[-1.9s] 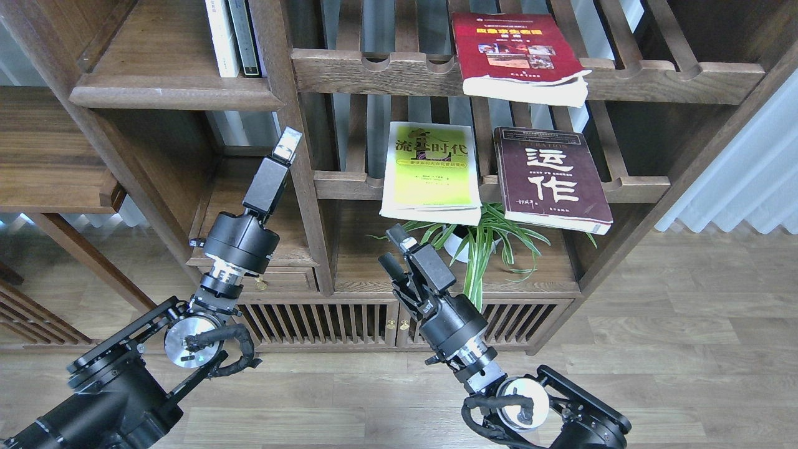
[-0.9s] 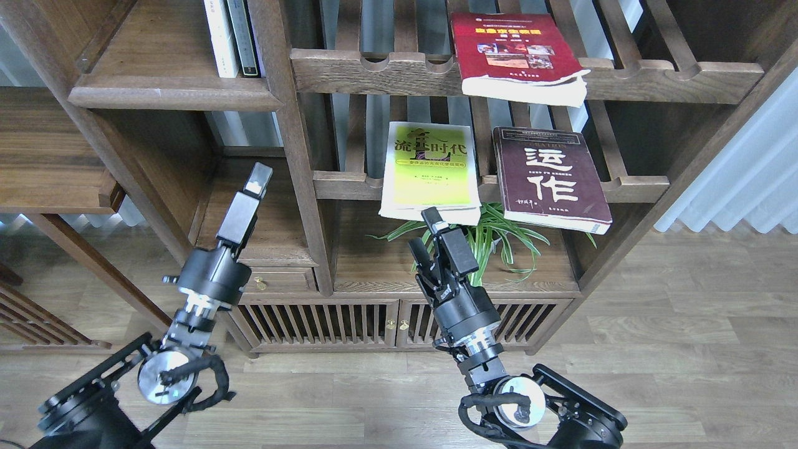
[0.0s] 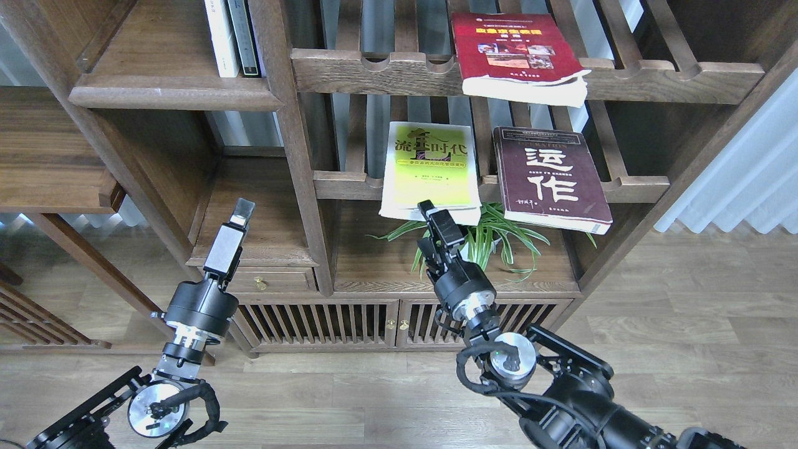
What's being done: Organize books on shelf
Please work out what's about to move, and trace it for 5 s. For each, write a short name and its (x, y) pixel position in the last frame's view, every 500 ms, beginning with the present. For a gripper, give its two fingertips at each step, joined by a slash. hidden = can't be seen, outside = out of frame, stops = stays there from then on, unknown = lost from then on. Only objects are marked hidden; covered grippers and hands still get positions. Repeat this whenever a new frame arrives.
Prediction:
yellow-green book: (431, 171) (431, 171) (432, 170) (432, 170) (434, 167) (426, 149) (419, 177) (435, 217) (428, 258) (404, 289) (385, 308)
robot's left gripper: (223, 200)/(281, 225) (226, 203)/(284, 227) (226, 207)/(283, 231) (227, 209)/(284, 233) (227, 211)/(284, 235) (216, 222)/(272, 243) (195, 228)/(251, 242) (179, 230)/(233, 242) (229, 258)/(278, 278) (277, 283)/(315, 313) (290, 279)/(328, 312)
robot's right gripper: (448, 214)/(401, 231) (453, 203)/(408, 218) (460, 193)/(425, 201) (458, 192)/(435, 198) (450, 184)/(447, 185) (445, 160)/(442, 160) (427, 194)/(423, 194) (461, 238)/(457, 239) (463, 283)/(459, 284) (444, 295)/(439, 298) (413, 315)/(409, 318)

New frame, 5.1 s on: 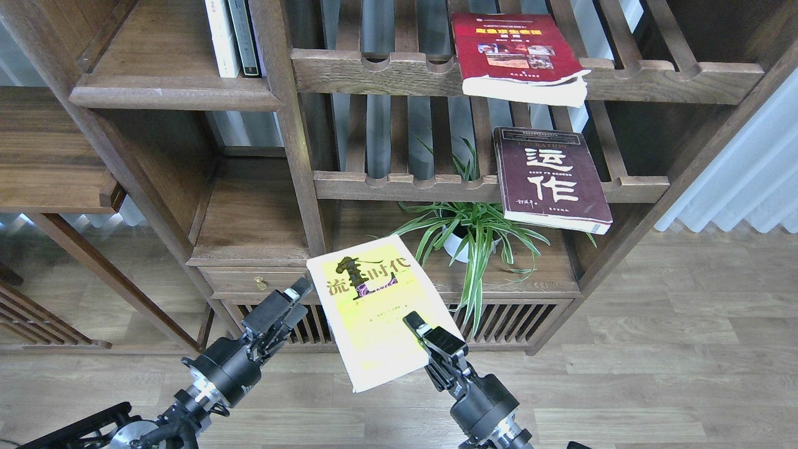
yellow-green book: (383, 311) (358, 311) (350, 306) (348, 306) (346, 303) (348, 304) (337, 301) (317, 256) (296, 209) (272, 143) (200, 71)
robot's left gripper: (295, 282)/(332, 315) (309, 289)/(343, 324) (313, 289)/(345, 323) (334, 292)/(342, 300) (340, 297)/(342, 300) (342, 298)/(345, 301) (334, 294)/(337, 297) (326, 283)/(327, 285) (293, 263)/(294, 265) (271, 137)/(272, 139) (182, 51)/(184, 54)
robot's right gripper: (410, 317)/(406, 320) (389, 317)/(385, 320) (379, 312)/(376, 314) (377, 313)/(374, 315) (379, 311)/(376, 313) (395, 305)/(365, 327) (415, 301)/(372, 331) (470, 293)/(426, 315) (466, 302)/(423, 322) stops

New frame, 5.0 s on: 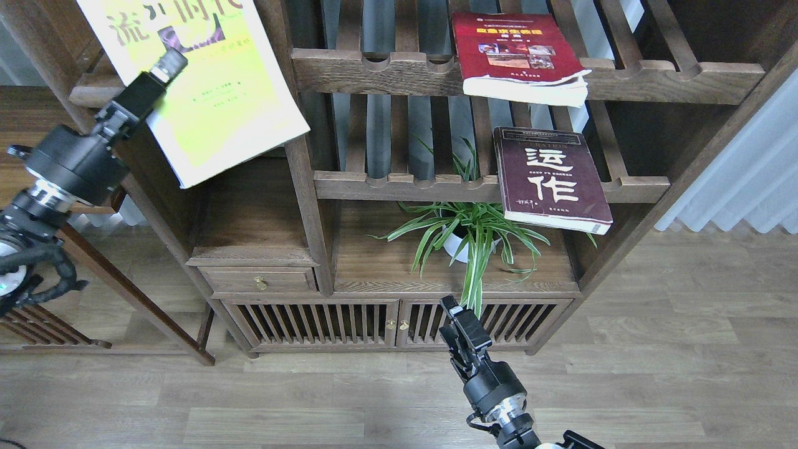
yellow-green book: (193, 65) (107, 18) (66, 8) (32, 1) (50, 3) (72, 4) (131, 4) (145, 3) (157, 6) (178, 12) (187, 16)
robot's left gripper: (171, 43)/(174, 45) outside outside outside outside outside outside outside outside outside outside
robot's right gripper: (467, 305)/(423, 325) (465, 306)/(422, 326) (449, 302)/(405, 324) (434, 299)/(390, 323) (431, 303)/(387, 327) (432, 306)/(388, 330) (433, 304)/(389, 328) stops

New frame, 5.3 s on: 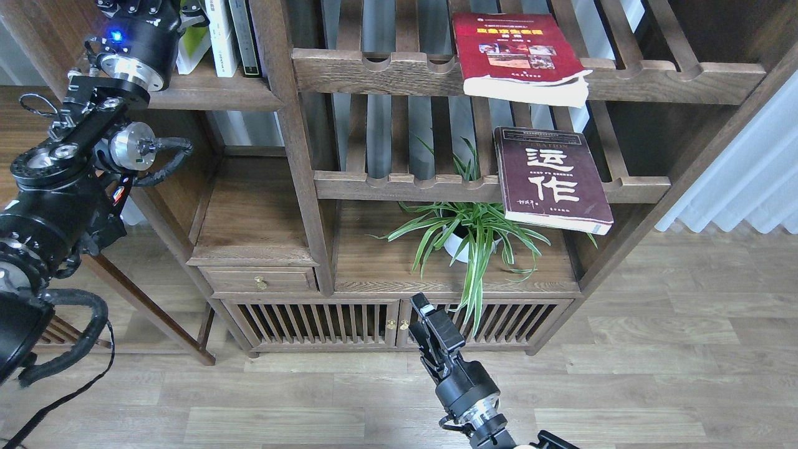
robot's left gripper: outside outside outside outside outside outside outside outside/(269, 27) (289, 141)/(344, 185) (291, 184)/(339, 229) (290, 184)/(337, 230)
robot's right gripper: (437, 301)/(393, 324) (437, 301)/(393, 324) (442, 297)/(397, 319) (456, 268)/(409, 285) (470, 244)/(422, 259) (469, 239)/(422, 253) (491, 231)/(440, 240) (508, 239)/(458, 246) (559, 221)/(509, 222) (584, 199)/(534, 195) (573, 199)/(525, 196)

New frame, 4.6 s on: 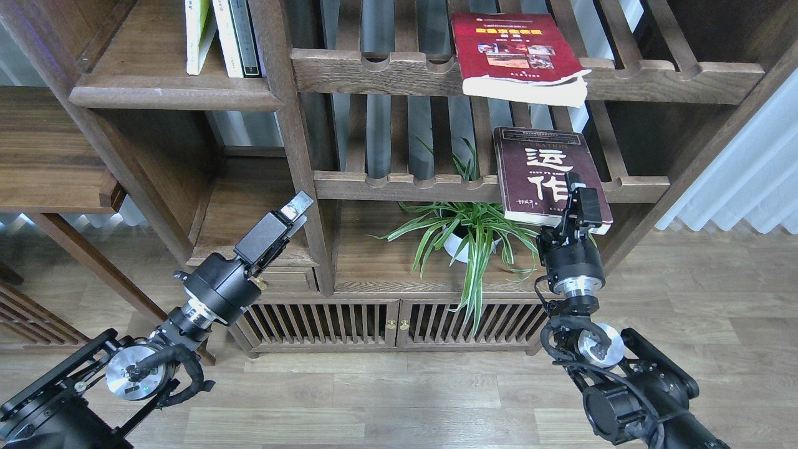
maroon book with white characters: (551, 178) (551, 178) (551, 177) (550, 177) (548, 176) (517, 191) (484, 212) (440, 260) (412, 274) (379, 301) (351, 305)
robot's left gripper: (290, 184)/(337, 230) (290, 184)/(337, 230) (289, 184)/(337, 230) (289, 187)/(337, 233) (284, 212)/(330, 255) (279, 225)/(325, 264) (267, 230)/(314, 264) (274, 265)/(315, 303) (299, 278)/(338, 320) (304, 279)/(343, 320) (314, 288)/(353, 330)
robot's right gripper: (581, 197)/(532, 192) (573, 198)/(525, 195) (568, 197)/(533, 195) (556, 194)/(550, 193) (559, 186)/(557, 186) (545, 209)/(543, 209) (493, 234)/(491, 234) (459, 277)/(457, 278) (426, 290)/(424, 291) (401, 312)/(398, 313) (369, 320)/(367, 321)

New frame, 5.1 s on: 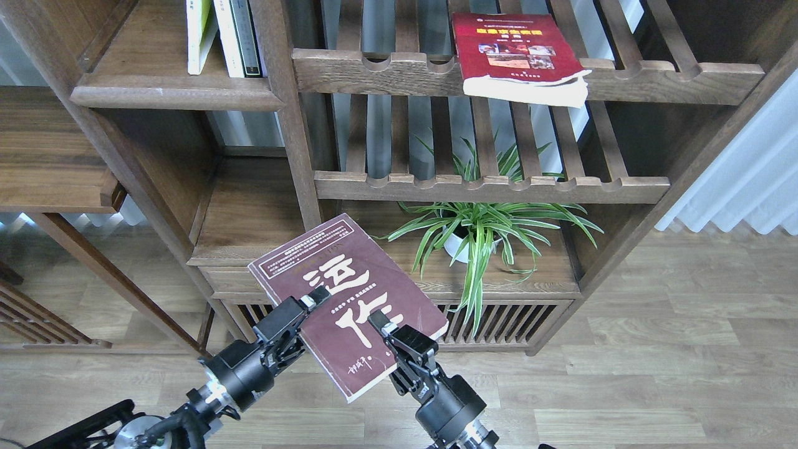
maroon book with white characters: (348, 306) (355, 306) (358, 306) (362, 307) (360, 307) (358, 302) (358, 303) (356, 302) (353, 297) (335, 265) (313, 191)
robot's left gripper: (318, 287)/(357, 329) (328, 288)/(366, 332) (329, 291)/(364, 331) (340, 291)/(365, 320) (347, 295)/(363, 314) (356, 297)/(359, 301) (356, 298)/(359, 302) (354, 299)/(358, 303) (355, 293)/(359, 297) (339, 257)/(343, 262) (313, 192)/(317, 198)
robot's right gripper: (369, 321)/(367, 322) (372, 322)/(370, 323) (377, 319)/(375, 320) (381, 320)/(379, 321) (379, 319)/(377, 320) (378, 319)/(375, 320) (384, 315)/(370, 325) (402, 314)/(367, 337) (434, 312)/(390, 338) (452, 323)/(408, 346) (455, 325)/(412, 348)

